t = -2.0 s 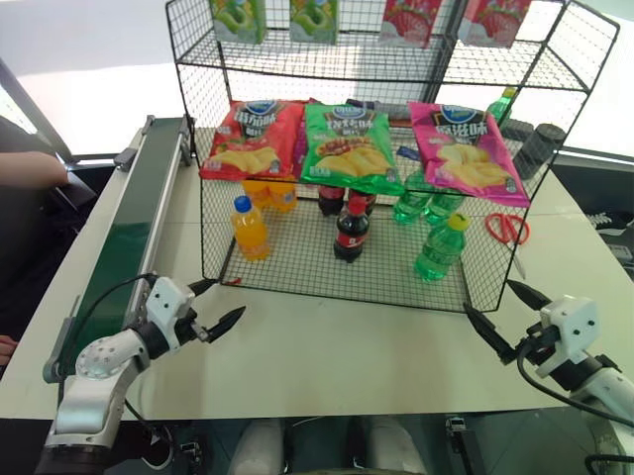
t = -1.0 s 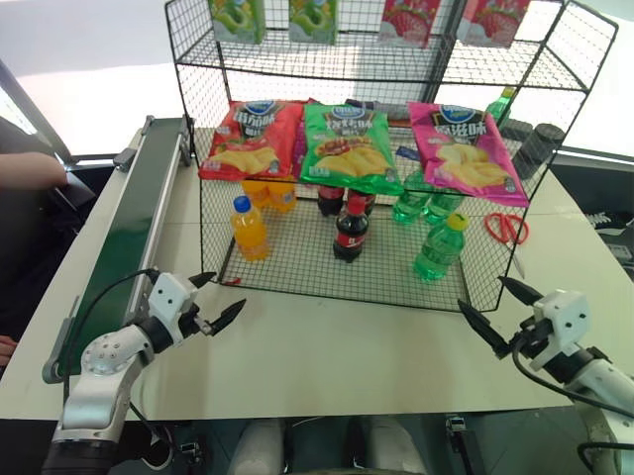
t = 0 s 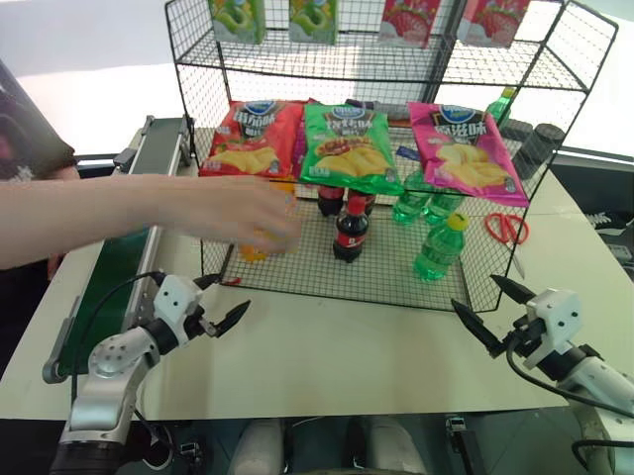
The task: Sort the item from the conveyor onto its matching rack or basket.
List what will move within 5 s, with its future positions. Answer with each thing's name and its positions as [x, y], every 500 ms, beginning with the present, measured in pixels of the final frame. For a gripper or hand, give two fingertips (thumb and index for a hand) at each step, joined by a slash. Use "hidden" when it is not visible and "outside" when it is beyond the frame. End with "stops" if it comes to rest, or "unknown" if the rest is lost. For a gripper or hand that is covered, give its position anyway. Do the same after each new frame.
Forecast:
green soda bottle with yellow cap: [440, 248] [440, 248] [349, 214] [127, 139] [79, 100] [142, 106] [144, 120] [137, 136] [128, 156] [118, 177] [106, 202]
green chip bag: [350, 148] [350, 148] [347, 149] [339, 152] stops
left gripper: [221, 274]/[251, 300] [223, 273]/[253, 299] [225, 274]/[255, 299] [227, 275]/[257, 300] [228, 274]/[258, 300] [220, 270]/[252, 295] [189, 267]/[226, 285] [125, 266]/[169, 269] [89, 262]/[138, 256] [97, 261]/[145, 257] [73, 269]/[127, 264]
right gripper: [451, 299]/[489, 274] [449, 297]/[487, 273] [445, 297]/[483, 274] [440, 298]/[478, 275] [430, 292]/[468, 268] [417, 288]/[452, 261] [395, 291]/[427, 262] [351, 302]/[379, 268] [325, 308]/[351, 271] [323, 317]/[345, 277] [320, 319]/[343, 281]
hand on the left: [287, 213]/[300, 226] [407, 218]/[424, 219] [353, 172]/[370, 166] [102, 66]/[118, 60] [52, 67]/[67, 59] [112, 73]/[130, 68] [104, 69]/[134, 64] outside outside outside outside
hand on the right: [50, 277]/[59, 269] outside outside [41, 271]/[56, 280] [30, 277]/[45, 292] [26, 284]/[35, 307] [29, 286]/[39, 307] outside [3, 310]/[24, 319] stops

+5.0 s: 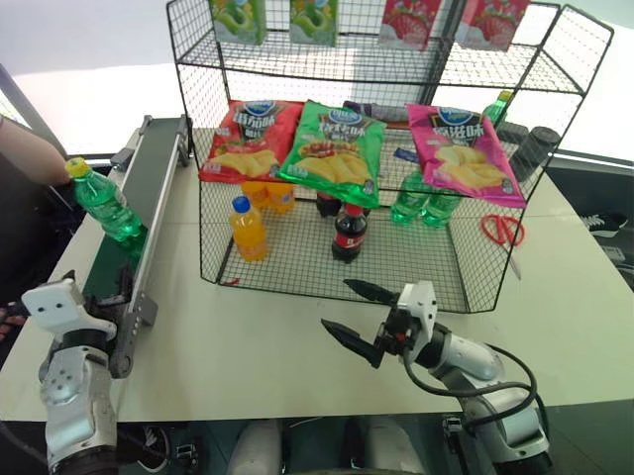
green soda bottle with yellow cap: [106, 202] [93, 229] [74, 263] [94, 241] [239, 262] [337, 278] [344, 280] [385, 264] [426, 249] [434, 244] [435, 242]
left gripper: [73, 269]/[127, 264] [64, 273]/[117, 263] [57, 273]/[113, 261] [81, 255]/[131, 243] [229, 265]/[258, 281] [326, 273]/[341, 310] [333, 274]/[350, 311] [323, 271]/[342, 310] [313, 268]/[333, 309] stops
right gripper: [320, 319]/[343, 281] [318, 323]/[340, 283] [317, 319]/[339, 280] [317, 314]/[340, 274] [319, 300]/[342, 260] [322, 294]/[348, 257] [325, 291]/[353, 260] [366, 268]/[399, 250] [407, 245]/[445, 240] [417, 241]/[459, 239] [423, 245]/[466, 243]

